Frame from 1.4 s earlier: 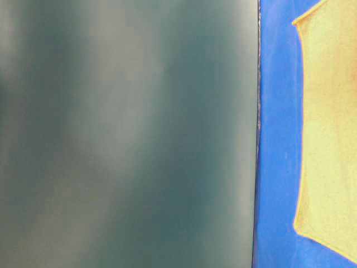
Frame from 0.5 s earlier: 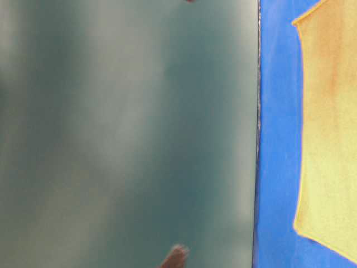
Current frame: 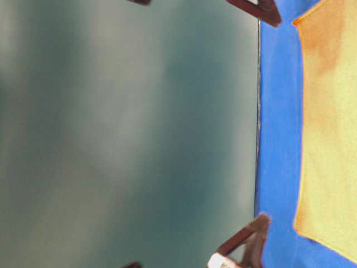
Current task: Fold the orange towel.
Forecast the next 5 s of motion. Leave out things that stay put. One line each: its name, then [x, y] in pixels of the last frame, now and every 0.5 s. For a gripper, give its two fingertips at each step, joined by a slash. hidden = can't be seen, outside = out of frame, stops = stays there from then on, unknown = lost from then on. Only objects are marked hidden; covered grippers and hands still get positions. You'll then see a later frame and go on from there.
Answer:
orange towel: [330, 127] [330, 127] [330, 127] [324, 127] [317, 126] [346, 120] hidden hidden hidden hidden hidden
left gripper: [262, 214]/[269, 218] [273, 216]/[279, 220] [284, 217]/[289, 222] [286, 224]/[289, 228] [273, 235]/[277, 239] outside outside outside outside [328, 246]/[356, 257] [351, 255]/[356, 265]
right gripper: [277, 25]/[280, 22] [285, 28]/[288, 24] [293, 31]/[296, 27] [288, 28]/[291, 24] [266, 18]/[270, 14] outside outside outside outside outside outside

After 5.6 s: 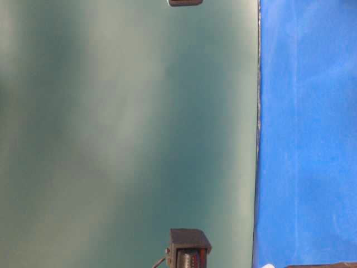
orange towel: hidden [336, 197] [311, 133] [304, 111] [292, 82] [291, 71] [300, 50] [308, 43] [313, 78] [315, 95] [316, 102]
left gripper: outside outside [266, 248]/[271, 253] [255, 180]/[261, 185] [240, 85]/[248, 91] [242, 47]/[251, 54] [276, 32]/[284, 39] [308, 36]/[316, 42] [338, 107]/[345, 110] [308, 144]/[321, 153] [246, 162]/[267, 182]
right gripper: outside outside outside [234, 31]/[237, 29] [205, 88]/[208, 85] [195, 101]/[199, 98] [202, 78]/[205, 75] [211, 69]/[214, 65] [229, 105]/[232, 102] [226, 112]/[229, 109] [212, 102]/[215, 99]

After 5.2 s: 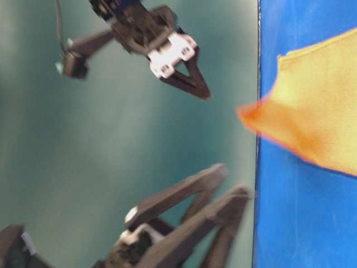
orange towel: [317, 105] [320, 103] [320, 103] [320, 103] [320, 103] [320, 103] [318, 104] [315, 106] [308, 107] [306, 107] [320, 103]
left gripper: [224, 169]/[248, 192] [191, 225]/[209, 246] [177, 243]/[193, 261] [192, 182]/[200, 188] [258, 142]/[262, 145] [283, 144]/[287, 147] [279, 148]/[282, 151] [270, 150]/[274, 153] [255, 152]/[259, 155] [253, 157]/[257, 160] [295, 167]/[300, 171]
right gripper: [208, 99]/[210, 95] [190, 46]/[194, 43] [194, 18]/[199, 15] [212, 48]/[216, 45] [271, 70]/[275, 66] [289, 71]/[292, 68] [283, 73]/[287, 70] [276, 77]/[279, 74] [260, 78]/[263, 75] [256, 72]/[259, 69] [286, 57]/[290, 53]

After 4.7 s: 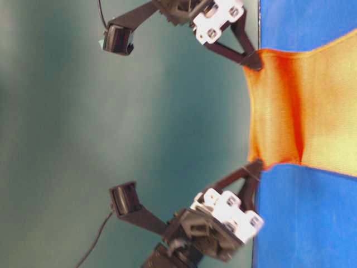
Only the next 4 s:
orange towel: [307, 106] [328, 101] [330, 101] [332, 102] stops
left gripper: [258, 160]/[262, 163] [319, 171]/[325, 177] [304, 193]/[315, 207] [288, 214]/[305, 237] [273, 234]/[296, 267] outside outside outside outside
right gripper: [258, 69]/[262, 66] [304, 49]/[309, 44] [295, 34]/[300, 30] [285, 19]/[290, 16] [276, 5]/[281, 2] outside outside outside outside

